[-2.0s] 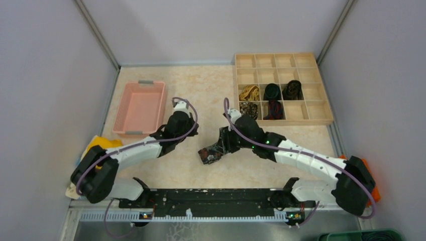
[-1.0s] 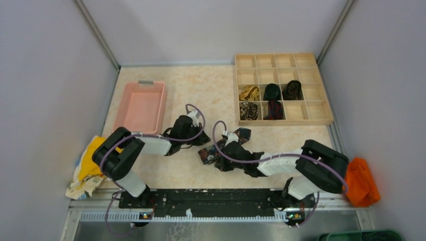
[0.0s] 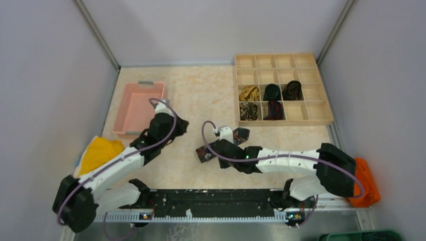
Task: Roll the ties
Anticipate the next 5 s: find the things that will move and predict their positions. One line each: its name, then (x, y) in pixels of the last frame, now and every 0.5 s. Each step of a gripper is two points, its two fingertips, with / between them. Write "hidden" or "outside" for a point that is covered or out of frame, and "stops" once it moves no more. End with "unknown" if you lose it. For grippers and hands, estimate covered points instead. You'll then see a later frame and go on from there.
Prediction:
dark floral tie: (222, 145) (222, 143) (221, 143) (220, 144) (216, 147) (207, 152) (205, 153) (210, 151) (213, 147) (216, 144) (219, 141)
robot's left gripper: (188, 122)/(188, 122) (153, 116)/(153, 116) (150, 120)/(150, 120) (151, 120)/(151, 120) (149, 120)/(149, 120) (152, 117)/(152, 117) (164, 112)/(164, 112) (171, 111)/(171, 111) (174, 110)/(174, 110) (178, 111)/(178, 111) (180, 112)/(180, 112)
robot's right gripper: (219, 159)/(220, 159) (195, 158)/(205, 150) (201, 161)/(211, 151) (211, 151)/(216, 147) (208, 155)/(213, 152) (191, 164)/(194, 162) (199, 156)/(202, 155) (207, 152)/(209, 152) (212, 150)/(214, 151) (217, 145)/(223, 144) (223, 141)/(231, 139)

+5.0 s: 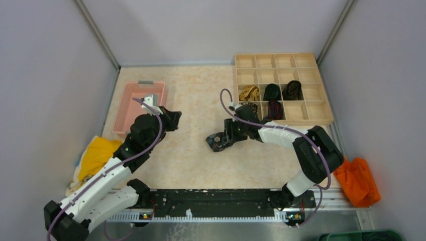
dark floral tie: (219, 141) (219, 141) (222, 139) (224, 138) (225, 136) (220, 139) (202, 150) (196, 154) (200, 153) stops
robot's left gripper: (180, 112)/(180, 112) (171, 117)/(171, 117) (162, 119)/(162, 119) (161, 120)/(161, 120) (161, 120)/(161, 120) (162, 119)/(162, 119) (163, 118)/(163, 118) (169, 119)/(169, 119) (178, 120)/(178, 120) (187, 125)/(187, 125) (191, 134)/(191, 134)
robot's right gripper: (223, 140)/(231, 139) (220, 138)/(229, 134) (214, 145)/(224, 138) (206, 149)/(220, 137) (218, 145)/(231, 135) (216, 142)/(224, 137) (190, 159)/(196, 157) (195, 156)/(203, 154) (199, 151)/(211, 147) (214, 147)/(219, 144) (218, 165)/(218, 165)

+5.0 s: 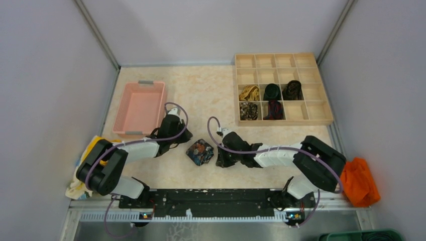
dark floral tie: (200, 152) (198, 154) (196, 156) (196, 156) (196, 156) (195, 156) (194, 157) (192, 157) (190, 155) stops
robot's left gripper: (191, 135)/(191, 135) (197, 146)/(197, 146) (187, 149)/(187, 149) (185, 136)/(185, 136) (195, 148)/(195, 148) (197, 150)/(197, 150) (190, 155)/(190, 155) (187, 160)/(187, 160) (186, 160)/(186, 160) (176, 153)/(176, 153) (175, 143)/(175, 143)
robot's right gripper: (216, 164)/(216, 164) (205, 158)/(205, 158) (208, 156)/(208, 156) (214, 152)/(226, 149) (205, 150)/(216, 148) (204, 166)/(213, 165) (197, 173)/(206, 173) (191, 166)/(201, 167) (189, 158)/(200, 158) stops

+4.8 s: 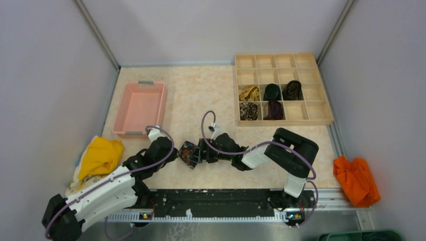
robot's left gripper: (177, 150)/(177, 150) (180, 139)/(180, 139) (188, 137)/(188, 137) (188, 143)/(188, 143) (187, 142)/(187, 142) (185, 141)/(185, 141) (185, 156)/(185, 156) (183, 164)/(183, 164) (177, 148)/(177, 148) (177, 141)/(177, 141) (178, 160)/(178, 160)
robot's right gripper: (189, 158)/(200, 157) (189, 158)/(199, 157) (189, 158)/(199, 156) (191, 154)/(201, 152) (189, 153)/(199, 150) stops

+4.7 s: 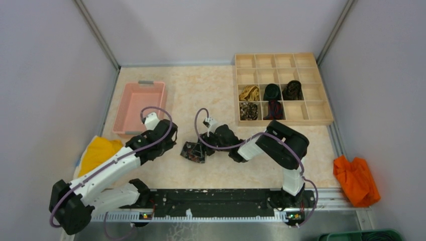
dark floral tie: (193, 152) (193, 152) (193, 152) (195, 149) (196, 143) (194, 142) (194, 142) (194, 142) (194, 144) (194, 146) (195, 149)
robot's left gripper: (170, 142)/(170, 142) (183, 160)/(183, 160) (185, 157)/(185, 157) (184, 145)/(184, 145) (190, 137)/(190, 137) (187, 143)/(187, 143) (188, 123)/(188, 123) (196, 126)/(196, 126) (199, 131)/(199, 131) (201, 132)/(201, 132) (203, 136)/(203, 136)

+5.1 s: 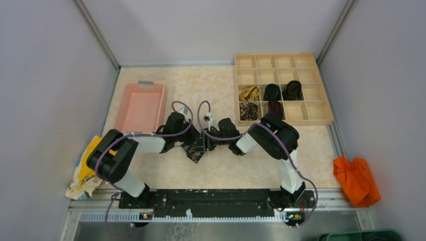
dark floral tie: (195, 150) (196, 149) (196, 149) hidden hidden (288, 104) (291, 110) (292, 113) (293, 113) (290, 114) (287, 115)
robot's left gripper: (203, 136)/(203, 136) (190, 122)/(190, 122) (172, 121)/(172, 121) (178, 123)/(178, 123) (192, 122)/(192, 122) (196, 121)/(196, 121) stops
robot's right gripper: (192, 150)/(195, 149) (195, 149)/(198, 148) (196, 150)/(201, 147) (222, 132)/(228, 130) (242, 89)/(248, 89) (285, 96)/(291, 98) (292, 106)/(298, 108) (292, 111)/(298, 113) (296, 110)/(302, 112) (292, 112)/(297, 114) (281, 118)/(294, 121)

